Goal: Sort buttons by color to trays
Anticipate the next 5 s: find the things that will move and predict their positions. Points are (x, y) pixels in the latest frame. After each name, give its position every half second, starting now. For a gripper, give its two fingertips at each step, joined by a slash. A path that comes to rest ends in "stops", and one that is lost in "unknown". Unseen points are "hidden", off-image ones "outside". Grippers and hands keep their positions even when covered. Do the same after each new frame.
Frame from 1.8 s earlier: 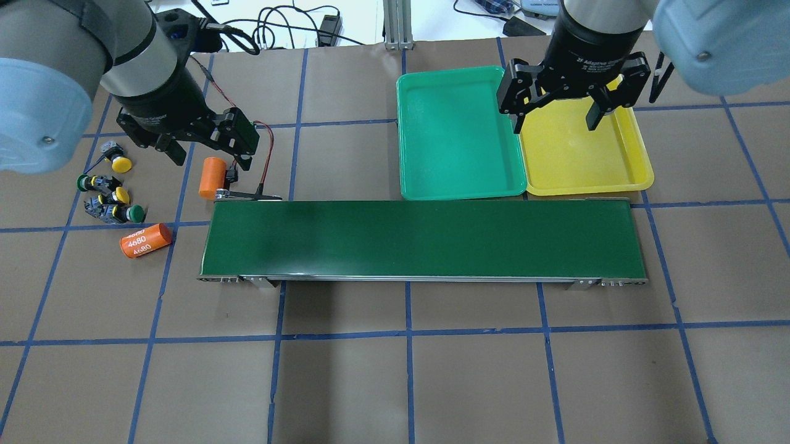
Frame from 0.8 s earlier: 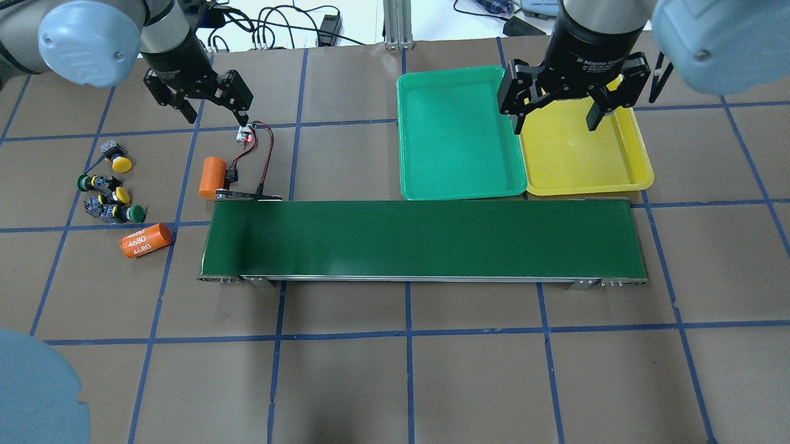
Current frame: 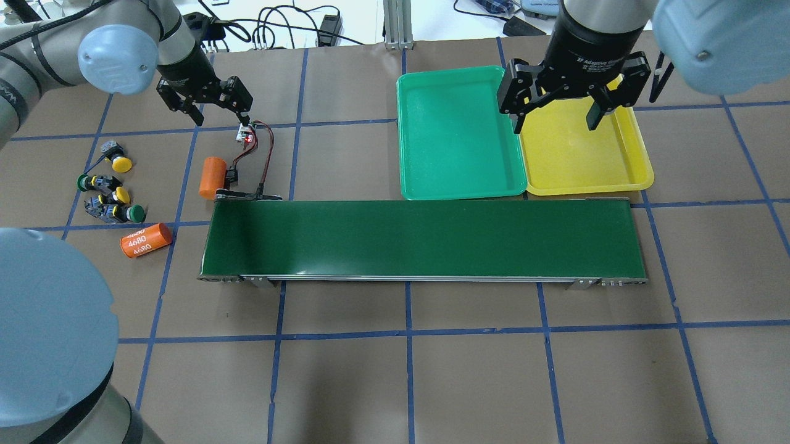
plain orange cylinder: (212, 178) (212, 178) (212, 178) (201, 171) (200, 182) (220, 205) (261, 224) (280, 235) (290, 237) (298, 237) (308, 237)
robot's left gripper: (199, 132)/(240, 131) (185, 166)/(223, 164) (195, 177)/(228, 175) (198, 173)/(217, 174) (185, 161)/(199, 173) (221, 199)/(225, 218) (270, 215)/(270, 237) (278, 220)/(279, 249) (215, 186)/(221, 226) (145, 189)/(149, 226) (140, 210)/(141, 245)

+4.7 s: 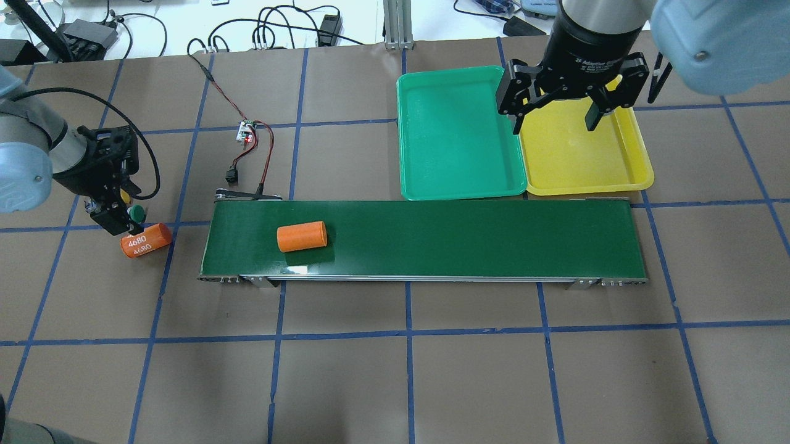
plain orange cylinder: (301, 237) (311, 237) (321, 237) (331, 237) (339, 237) (349, 237) (360, 237) (369, 237) (380, 237) (389, 237) (396, 237)
orange cylinder marked 4680: (146, 241) (146, 241) (146, 241) (141, 237) (148, 229) (214, 229) (250, 237) (260, 237) (269, 238) (279, 237) (285, 237)
robot's left gripper: (139, 197)/(141, 232) (144, 214)/(145, 248) (155, 224)/(156, 257) (155, 234)/(156, 252) (160, 221)/(160, 242) (236, 220)/(235, 243) (254, 228)/(255, 253) (217, 193)/(221, 235) (125, 172)/(130, 211) (93, 140)/(94, 177) (91, 122)/(82, 157)

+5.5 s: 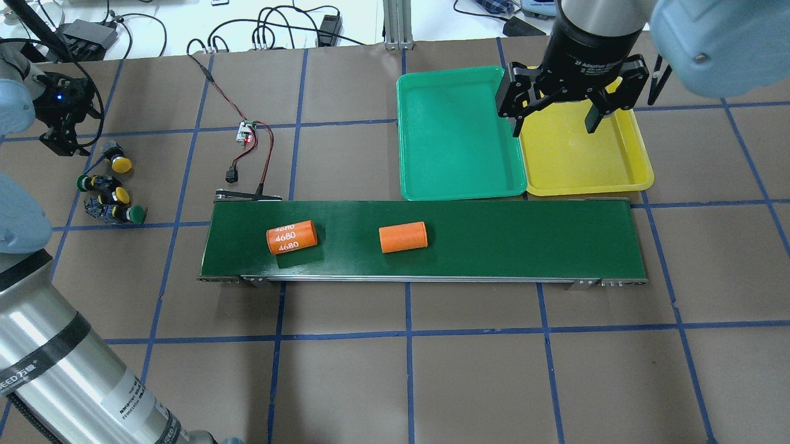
plain orange cylinder: (402, 237) (418, 237) (427, 237) (436, 237) (444, 237) (454, 237) (462, 237) (470, 237) (481, 237) (491, 237) (501, 237)
orange cylinder marked 4680: (291, 237) (305, 237) (314, 237) (323, 237) (331, 237) (342, 237) (350, 237) (358, 237) (368, 237) (377, 237) (388, 237)
yellow push button: (117, 157) (117, 157) (117, 157) (117, 157) (117, 155) (114, 147) (126, 142) (163, 160) (212, 200) (252, 227) (263, 231)
robot's left gripper: (113, 122)/(99, 155) (126, 130)/(113, 162) (123, 128)/(109, 161) (121, 129)/(107, 160) (130, 141)/(116, 170) (121, 143)/(113, 159) (142, 137)/(134, 153) (173, 174)/(168, 191) (220, 203)/(221, 220) (251, 222)/(254, 240) (232, 193)/(239, 231)
robot's right gripper: (517, 131)/(585, 129) (516, 137)/(583, 133) (516, 148)/(582, 145) (495, 161)/(555, 161) (459, 180)/(515, 180) (490, 229)/(530, 208) (544, 253)/(567, 212) (572, 258)/(576, 213) (581, 267)/(574, 221) (579, 263)/(575, 217) (567, 263)/(561, 218)

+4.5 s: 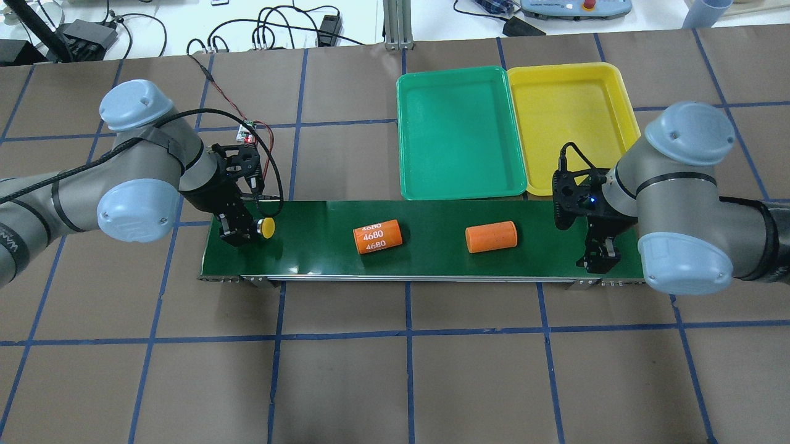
plain orange cylinder: (491, 237) (502, 237) (512, 237) (521, 237) (530, 237) (537, 237) (549, 237) (560, 237) (569, 237) (579, 237) (588, 237)
orange cylinder marked 4680: (378, 237) (388, 237) (397, 237) (407, 237) (417, 237) (422, 237) (434, 237) (445, 237) (454, 237) (463, 237) (473, 237)
yellow push button: (253, 228) (263, 231) (271, 231) (280, 231) (289, 231) (295, 231) (306, 231) (316, 231) (324, 231) (333, 231) (342, 231)
green push button: hidden hidden (97, 184) (97, 184) (97, 184) (97, 184) (97, 184) (96, 181) (93, 176) (107, 170) (142, 169)
robot's left gripper: (251, 222)/(254, 240) (230, 192)/(238, 230) (137, 158)/(144, 192) (81, 135)/(78, 170) (74, 133)/(64, 166) (96, 153)/(81, 185) (96, 165)/(82, 196) (101, 170)/(87, 199) (98, 176)/(93, 188) (93, 161)/(88, 173) (156, 176)/(153, 188)
robot's right gripper: (579, 263)/(575, 217) (567, 263)/(561, 218) stops

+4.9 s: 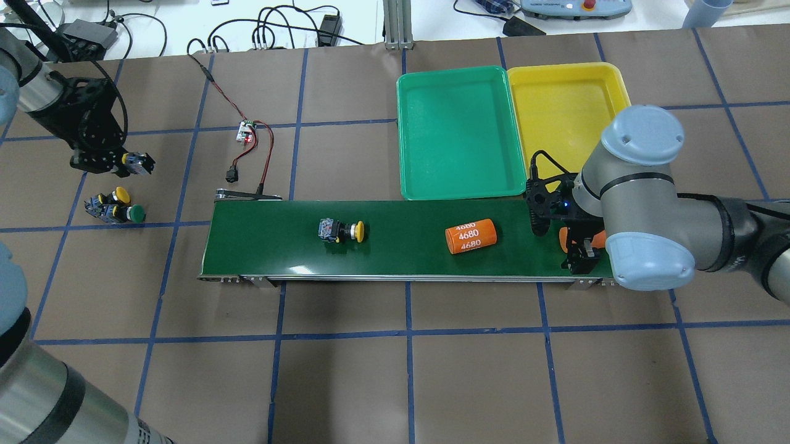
plain orange cylinder: (586, 237) (599, 237) (609, 237) (620, 237) hidden hidden hidden hidden hidden hidden hidden
orange cylinder marked 4680: (472, 237) (483, 237) (493, 237) (504, 237) (514, 237) (522, 237) (532, 237) (542, 237) (551, 237) (560, 237) (570, 237)
yellow push button: (341, 231) (352, 231) (362, 231) (371, 231) (382, 231) (389, 231) (398, 231) (409, 231) (419, 231) (428, 231) (437, 231)
green push button: (132, 163) (202, 202) (238, 221) (252, 228) (260, 228) (267, 228) (276, 228) (287, 228) (296, 228) (305, 228) (314, 228)
green push button: (123, 213) (123, 213) hidden hidden (123, 213) (123, 213) (123, 213) (123, 213) (123, 213) (159, 216) (204, 219)
robot's left gripper: (147, 171)/(144, 183) (199, 206)/(198, 219) (238, 224)/(239, 237) (234, 210)/(238, 234) (150, 176)/(158, 207) (116, 171)/(114, 203) (124, 187)/(114, 219) (134, 200)/(123, 233) (139, 210)/(133, 230) (137, 204)/(133, 217) (189, 206)/(186, 220)

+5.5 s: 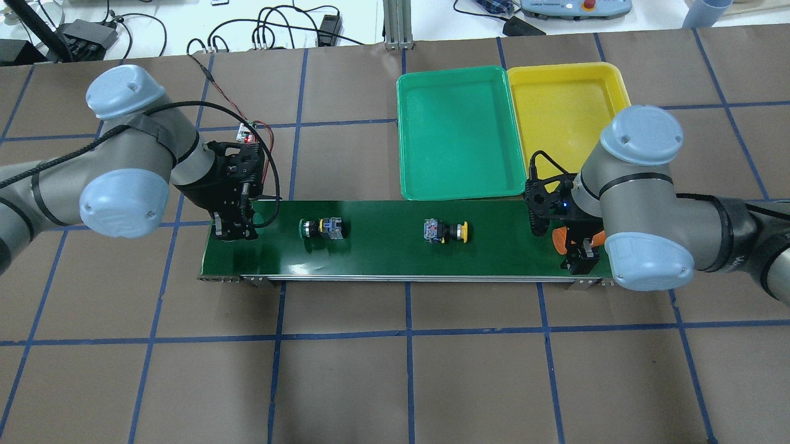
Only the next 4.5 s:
orange cylinder marked 4680: (579, 237) (588, 237) (597, 237) (606, 237) (614, 237) (621, 237) (629, 237) hidden hidden hidden
yellow push button: (446, 231) (455, 231) (463, 231) (471, 231) (478, 231) (486, 231) (494, 231) (504, 231) (514, 231) (524, 231)
green push button: (322, 228) (330, 228) (338, 228) (346, 228) (353, 228) (360, 228) (368, 228) (378, 228) (387, 228) (397, 228)
green push button: (247, 222) (264, 232) (274, 234) (282, 234) (288, 234) (296, 234) (304, 234) (313, 234) (322, 234) (332, 234)
yellow push button: hidden hidden hidden (107, 201) (107, 201) (107, 201) (107, 201) (160, 209) (214, 217) (258, 226)
robot's left gripper: (255, 223)/(253, 237) (262, 214)/(259, 248) (194, 177)/(192, 218) (114, 156)/(120, 192) (88, 172)/(98, 200) (99, 189)/(107, 216) (108, 199)/(111, 210) (136, 199)/(141, 209) (217, 218)/(223, 230) (255, 223)/(257, 237)

